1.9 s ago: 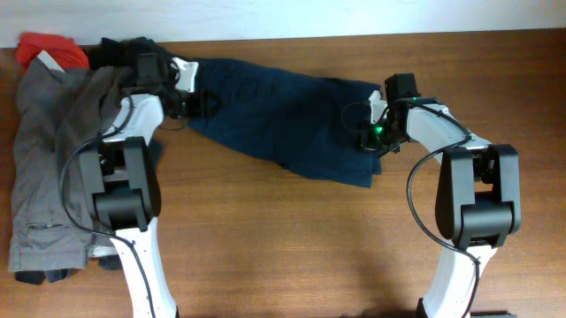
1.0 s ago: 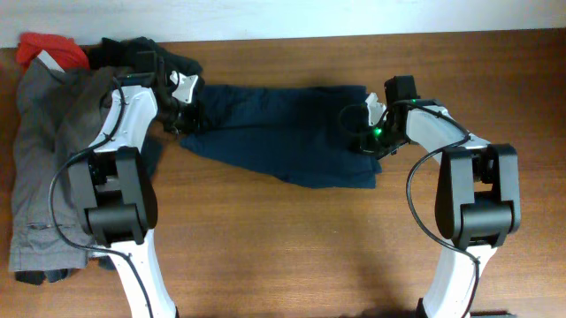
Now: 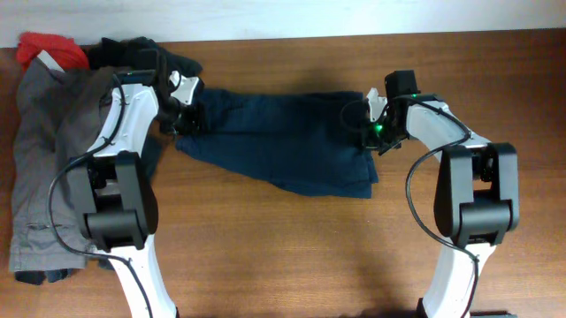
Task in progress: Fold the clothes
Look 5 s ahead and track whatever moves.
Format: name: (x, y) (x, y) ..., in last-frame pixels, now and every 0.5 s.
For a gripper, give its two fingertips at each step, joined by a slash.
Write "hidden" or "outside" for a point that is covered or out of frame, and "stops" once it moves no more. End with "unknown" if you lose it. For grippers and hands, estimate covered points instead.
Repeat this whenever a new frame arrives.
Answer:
navy blue shorts: (286, 140) (299, 142) (312, 143) (324, 144) (324, 144) (325, 143) (325, 143) (325, 143) (328, 143) (334, 143) (342, 142)
robot's left gripper: (203, 126)/(205, 125) (224, 108)/(226, 108) (285, 111)/(287, 112) (310, 107)/(325, 117) (303, 102)/(324, 116) (298, 71)/(320, 87) (224, 66)/(248, 73) (193, 63)/(219, 67) (192, 67)/(217, 71) (193, 76)/(218, 80) (191, 76)/(216, 80)
robot's right gripper: (358, 145)/(359, 145) (354, 143)/(355, 143) (354, 143)/(354, 143) (354, 143)/(354, 143) (353, 143)/(353, 143) (361, 131)/(361, 131) (356, 134)/(363, 135) (332, 101)/(355, 105) (286, 106)/(322, 112) (308, 115)/(308, 115) (328, 98)/(328, 98)

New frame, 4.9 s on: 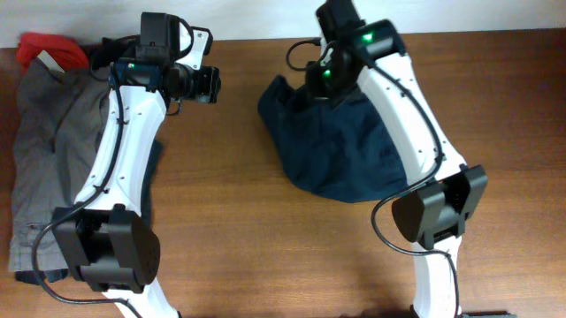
navy blue shorts: (339, 143) (355, 140) (341, 148) (333, 152) (333, 152) (333, 152) (333, 152) (333, 152) (323, 151) (298, 149) (273, 142)
robot's left gripper: (192, 76)/(217, 80) (190, 76)/(215, 80) (193, 87)/(217, 91) (158, 88)/(182, 86) (175, 106)/(196, 105) (199, 136)/(226, 137) (212, 134)/(238, 136) (228, 140)/(253, 141) (259, 142)/(259, 142) (226, 147)/(227, 146) (193, 127)/(194, 127)
robot's right gripper: (318, 96)/(319, 96) (340, 99)/(341, 99) (299, 136)/(299, 136) (247, 168)/(275, 144) (280, 119)/(315, 103) (368, 110)/(401, 113) (365, 124)/(394, 125) (372, 122)/(401, 124) (374, 124)/(403, 126) (377, 124)/(403, 126) (365, 126)/(365, 126)

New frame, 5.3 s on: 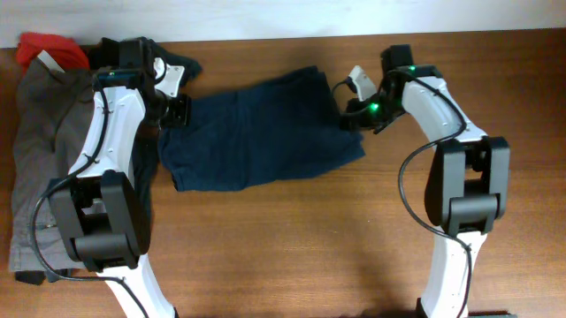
navy blue shorts: (261, 134) (247, 118) (255, 111) (262, 108) (270, 123) (273, 135) (279, 133) (279, 125) (276, 119) stops
robot's left gripper: (184, 114)/(185, 115) (174, 98)/(175, 98) (191, 86)/(192, 86) (216, 82)/(217, 82) (215, 120)/(216, 120) (223, 138)/(224, 138) (225, 127)/(226, 127) (211, 88)/(212, 88) (208, 85)/(209, 85) (207, 86)/(209, 86) (212, 88)/(213, 88)
robot's right gripper: (341, 126)/(341, 126) (337, 136)/(337, 136) (335, 132)/(335, 132) (334, 135)/(334, 135) (335, 97)/(335, 97) (326, 88)/(326, 88) (332, 109)/(332, 109) (348, 136)/(349, 136) (346, 131)/(346, 131) (341, 101)/(341, 101) (347, 108)/(347, 108)

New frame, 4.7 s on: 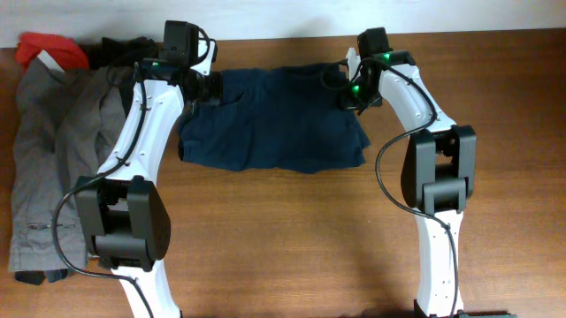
navy blue shorts: (275, 118) (279, 117) (306, 105) (277, 111) (273, 117) (270, 117) (271, 117) (272, 117) (281, 114) stops
robot's left gripper: (207, 87)/(209, 87) (223, 83)/(224, 83) (277, 63)/(279, 63) (215, 72)/(216, 72) (178, 88)/(214, 89) (153, 108)/(186, 105) (172, 128)/(201, 124) (165, 132)/(195, 129) (204, 118)/(212, 118) (216, 120)/(217, 120) (203, 98)/(205, 98)

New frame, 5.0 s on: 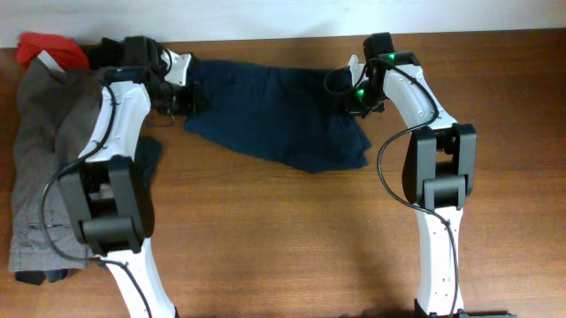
navy blue shorts: (280, 114) (276, 110) (297, 115) (317, 118) (303, 119) (299, 120) (295, 121) (302, 120) (312, 117) (334, 117) (314, 112)
robot's left gripper: (203, 98)/(205, 98) (204, 87)/(206, 87) (257, 83)/(259, 84) (296, 86)/(299, 87) (252, 86)/(254, 87) (244, 82)/(247, 83) (233, 82)/(236, 84) (240, 78)/(243, 80) (280, 87)/(283, 88) (330, 97)/(332, 99) (267, 72)/(270, 74)
robot's right gripper: (344, 115)/(344, 115) (342, 118)/(342, 118) (336, 120)/(336, 120) (333, 120)/(333, 120) (333, 121)/(333, 121) (334, 120)/(334, 120) (335, 120)/(336, 120) (351, 119)/(352, 119) stops

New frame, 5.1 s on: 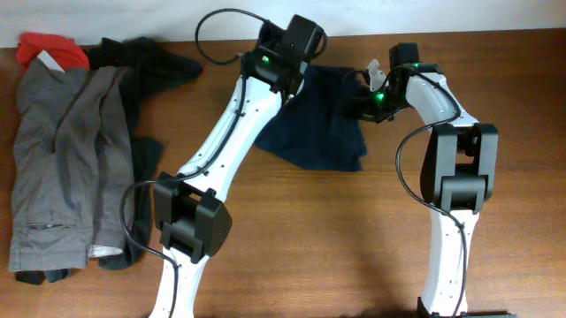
navy blue shorts: (310, 111) (318, 111) (304, 106) (292, 103) (291, 103) (309, 105) (322, 110) (339, 112) (359, 115) (361, 116) (367, 117)
robot's left gripper: (261, 69)/(264, 71) (283, 75)/(285, 78) (232, 60)/(234, 62) (208, 57)/(210, 60) (207, 59)/(209, 62) (279, 70)/(281, 72) (348, 87)/(352, 94) (345, 84)/(369, 119) (349, 80)/(374, 115) (358, 80)/(382, 115) (398, 78)/(421, 118)
robot's right gripper: (353, 120)/(353, 120) (359, 119)/(360, 119) (359, 120)/(359, 120) (359, 119)/(359, 120) (359, 119)/(359, 119) (359, 119)/(359, 119) (359, 119)/(359, 120) (359, 120)/(359, 120) (396, 119)/(408, 125) (423, 113)/(437, 121) (450, 90)/(469, 102)

